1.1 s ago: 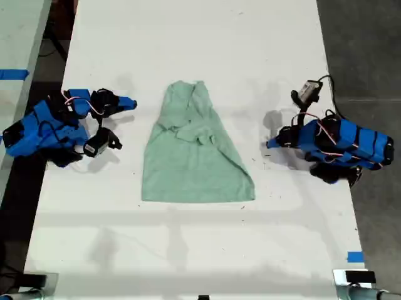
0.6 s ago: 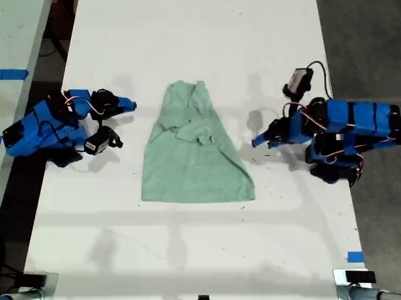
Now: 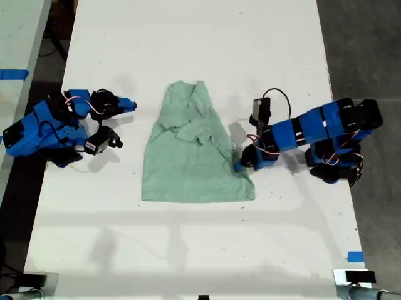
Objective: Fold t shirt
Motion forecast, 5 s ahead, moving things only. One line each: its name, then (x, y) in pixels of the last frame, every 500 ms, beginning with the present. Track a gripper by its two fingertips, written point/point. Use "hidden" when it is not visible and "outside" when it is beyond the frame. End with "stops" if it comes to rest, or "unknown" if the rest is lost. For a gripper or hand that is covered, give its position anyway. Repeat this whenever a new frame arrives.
robot's right gripper: (256, 167)/(242, 166) (250, 166)/(248, 166) (223, 152)/(221, 152) (208, 154)/(194, 155) (228, 149)/(222, 149) (261, 149)/(261, 149) (271, 146)/(271, 146) (270, 148)/(270, 148) stops

